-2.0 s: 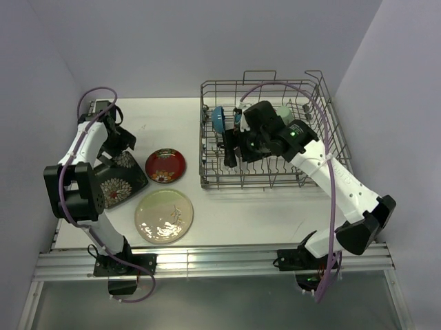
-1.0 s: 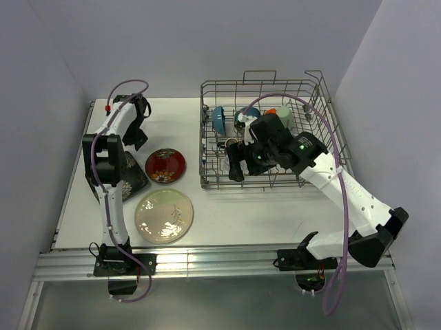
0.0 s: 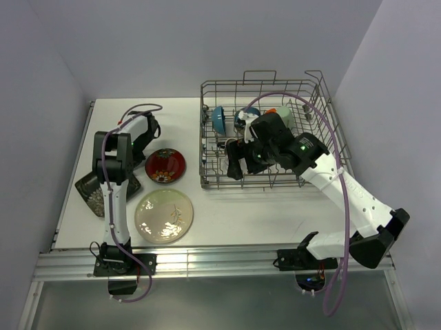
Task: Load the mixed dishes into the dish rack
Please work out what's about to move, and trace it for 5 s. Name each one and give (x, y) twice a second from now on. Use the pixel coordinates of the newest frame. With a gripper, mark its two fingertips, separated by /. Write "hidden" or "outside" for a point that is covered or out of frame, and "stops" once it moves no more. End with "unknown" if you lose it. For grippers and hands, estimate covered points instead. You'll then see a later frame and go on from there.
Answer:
black square floral plate: (107, 186) (113, 176) (130, 169) (132, 167) (133, 154) (149, 124) (159, 94) (165, 74) (169, 73) (170, 83) (175, 100)
robot's left gripper: (124, 172)/(125, 172) (126, 164)/(126, 164) (140, 147)/(140, 147) (137, 144)/(137, 144) (135, 130)/(135, 130) (144, 103)/(144, 103) (144, 75)/(144, 75) (141, 55)/(141, 55) (142, 56)/(142, 56) (142, 69)/(142, 69) (147, 84)/(147, 84)
robot's right gripper: (228, 174)/(249, 165) (214, 167)/(233, 157) (181, 178)/(198, 169) (171, 173)/(187, 166) (171, 154)/(188, 154) (184, 126)/(192, 142) (194, 115)/(193, 137) (208, 102)/(196, 121) (209, 82)/(193, 98) (199, 72)/(188, 81) (186, 88)/(178, 96)

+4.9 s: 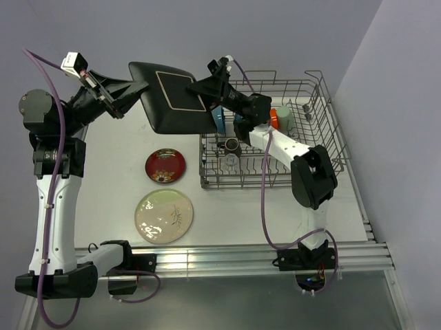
black square floral plate: (175, 99) (174, 109) (171, 120) (185, 131) (222, 117) (279, 107) (303, 131) (302, 138) (299, 140) (295, 143) (294, 145)
robot's left gripper: (147, 83)/(147, 83) (142, 83)/(142, 83) (144, 87)/(143, 86) (160, 104)/(145, 85) (139, 132)/(144, 109) (138, 156)/(152, 137) (142, 156)/(160, 141) (146, 158)/(164, 144) (137, 164)/(155, 150) (144, 170)/(158, 155) (144, 170)/(157, 155)
robot's right gripper: (187, 87)/(178, 95) (186, 94)/(185, 96) (189, 103)/(186, 105) (196, 119)/(195, 121) (239, 107)/(237, 110) (283, 97)/(285, 99) (301, 125)/(305, 126) (297, 132)/(301, 133) (289, 140)/(293, 141) (288, 142)/(292, 143) (290, 147)/(310, 151)

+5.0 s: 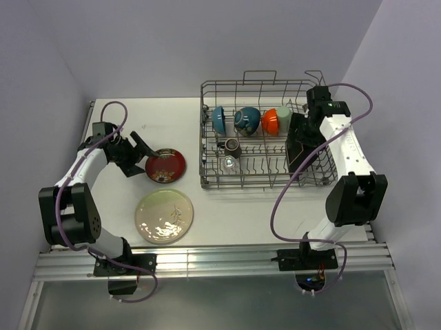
small red floral plate: (165, 166) (165, 166) (165, 166) (169, 156) (156, 157) (152, 174) (158, 182) (163, 182) hidden (265, 136) (264, 145)
robot's left gripper: (144, 170)/(157, 156) (143, 174)/(156, 160) (143, 179)/(155, 168) (152, 164)/(152, 164) (141, 162)/(141, 162) (136, 179)/(136, 179) (139, 191)/(139, 191) (140, 190)/(148, 177) (105, 171)/(122, 150) (125, 203)/(142, 186) (133, 202)/(149, 187)
robot's right gripper: (290, 147)/(310, 152) (282, 141)/(305, 147) (275, 130)/(299, 136) (271, 128)/(296, 131) (225, 143)/(250, 133) (175, 191)/(190, 168) (160, 220)/(168, 197) (165, 198)/(165, 198) (178, 166)/(178, 166) (262, 120)/(262, 120) (263, 146)/(263, 146)

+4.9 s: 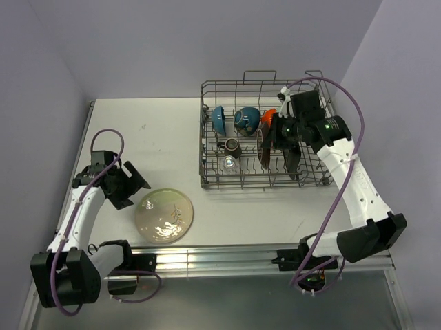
cream and green round plate: (164, 216) (164, 216) (164, 216) (164, 216) (164, 216) (164, 216) (164, 216) (164, 216) (164, 215) (166, 211) (172, 205)
robot's left gripper: (132, 202)/(149, 187) (134, 197)/(150, 183) (135, 197)/(151, 184) (134, 199)/(150, 185) (133, 205)/(150, 191) (127, 201)/(144, 185) (133, 192)/(147, 172) (129, 202)/(140, 179) (127, 205)/(138, 182) (122, 210)/(134, 187) (131, 215)/(144, 193)
robot's right gripper: (263, 146)/(263, 146) (264, 148)/(264, 148) (266, 147)/(266, 147) (263, 148)/(278, 148) (260, 126)/(284, 126) (206, 187)/(226, 173) (180, 227)/(191, 207) (169, 240)/(173, 224) (165, 249)/(168, 236) (163, 233)/(163, 233) (165, 229)/(165, 229)

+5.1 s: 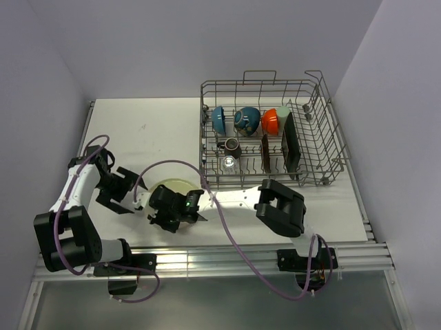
cream and green round plate: (174, 204) (175, 201) (172, 205) (173, 202) (174, 199) (174, 197) (175, 194) (177, 192) (180, 190) (177, 190) (167, 192)
robot's left gripper: (133, 211)/(146, 190) (140, 218)/(152, 197) (141, 214)/(153, 193) (137, 215)/(149, 194) (137, 215)/(149, 193) (137, 215)/(149, 194) (146, 215)/(157, 195) (155, 208)/(164, 192) (161, 188)/(162, 187) (160, 188)/(161, 186) (154, 191)/(156, 187)
robot's right gripper: (164, 227)/(164, 227) (160, 220)/(160, 220) (160, 220)/(160, 220) (159, 234)/(162, 224) (161, 225)/(161, 225) (163, 222)/(163, 222) (163, 218)/(163, 218) (164, 217)/(164, 217) (165, 202)/(165, 202) (164, 212)/(174, 194) (166, 198)/(168, 195)

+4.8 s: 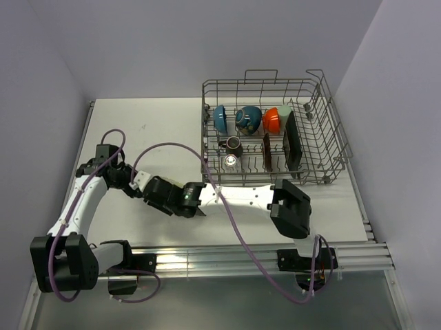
cream and green round plate: (167, 192) hidden (185, 132) (234, 107) (252, 124) (256, 136) (257, 140) (256, 143) (254, 148) stops
robot's left gripper: (156, 192)/(157, 190) (142, 184)/(155, 162) (109, 132)/(125, 110) (130, 144)/(146, 124) (138, 144)/(153, 124) (139, 144)/(154, 125) (139, 144)/(154, 125) (140, 146)/(155, 126) (141, 149)/(157, 130) (150, 153)/(166, 136) unknown
robot's right gripper: (165, 203)/(170, 195) (170, 194)/(172, 192) (176, 158)/(179, 156) (251, 90)/(255, 90) (251, 123)/(255, 123) (255, 128)/(258, 128) (256, 129)/(260, 129) (255, 137)/(258, 137) (255, 142)/(259, 143) (241, 141)/(265, 139) unknown

